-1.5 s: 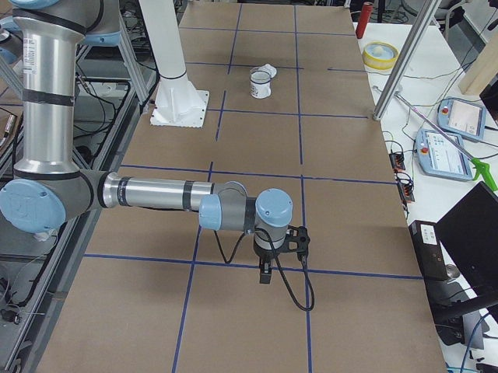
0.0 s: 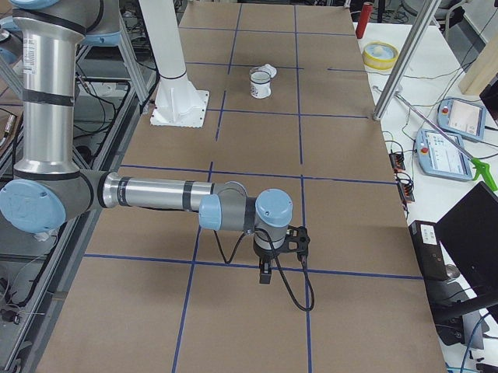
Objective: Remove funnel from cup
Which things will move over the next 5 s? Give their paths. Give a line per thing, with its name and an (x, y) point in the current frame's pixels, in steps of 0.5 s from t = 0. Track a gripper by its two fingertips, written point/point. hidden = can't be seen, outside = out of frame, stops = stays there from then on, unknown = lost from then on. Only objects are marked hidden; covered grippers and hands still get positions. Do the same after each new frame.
clear plastic funnel: (261, 75) (261, 75) (261, 75) (261, 75) (261, 75) (261, 75) (261, 75) (261, 71) (269, 68) (286, 66) (304, 65)
robot's left gripper: outside outside/(300, 2) (296, 31)/(294, 35) (280, 58)/(281, 66) (267, 71)/(268, 81) (260, 78)/(262, 88) (261, 83)/(261, 87) (261, 83)/(261, 83) (264, 65)/(264, 65) (282, 47)/(282, 47) (306, 57)/(307, 57)

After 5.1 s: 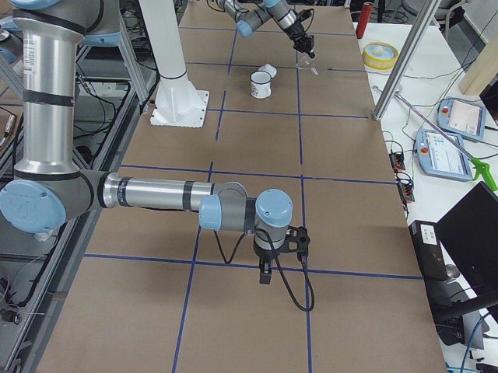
clear plastic funnel: (307, 64) (315, 70) (321, 75) stops
robot's left gripper: (311, 60)/(312, 60) (323, 68)/(323, 68) (325, 71)/(325, 71) (324, 72)/(326, 71) (318, 69)/(327, 67) (305, 59)/(310, 63) (290, 34)/(291, 42) (274, 40)/(274, 47) (267, 58)/(267, 66) (268, 64)/(268, 72) (268, 64)/(268, 73)

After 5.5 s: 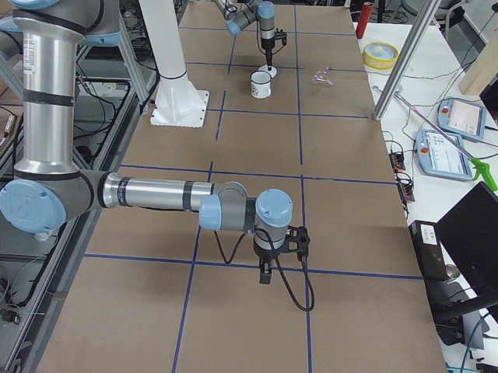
white lid with knob: (267, 71) (267, 71) (267, 71) (267, 71) (266, 65) (265, 53) (264, 56) (263, 64) (262, 72) stops
robot's left gripper: (267, 66)/(268, 73) (266, 67)/(267, 73) (266, 67)/(266, 73) (266, 69)/(266, 72) (266, 64)/(266, 67) (265, 48)/(265, 51) (263, 56)/(264, 59) (263, 70)/(264, 74) (262, 70)/(263, 74) stops

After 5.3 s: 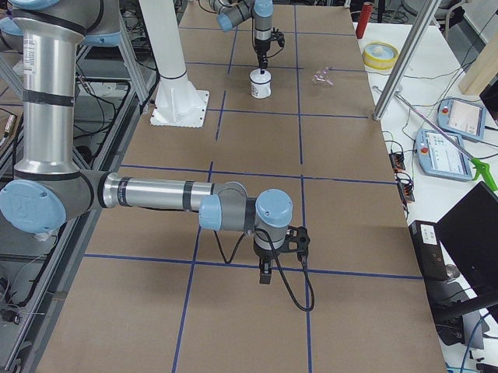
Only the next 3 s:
robot's left gripper: (259, 72)/(260, 76) (259, 70)/(261, 77) (266, 53)/(266, 61) (285, 17)/(281, 25) outside/(281, 3) outside outside

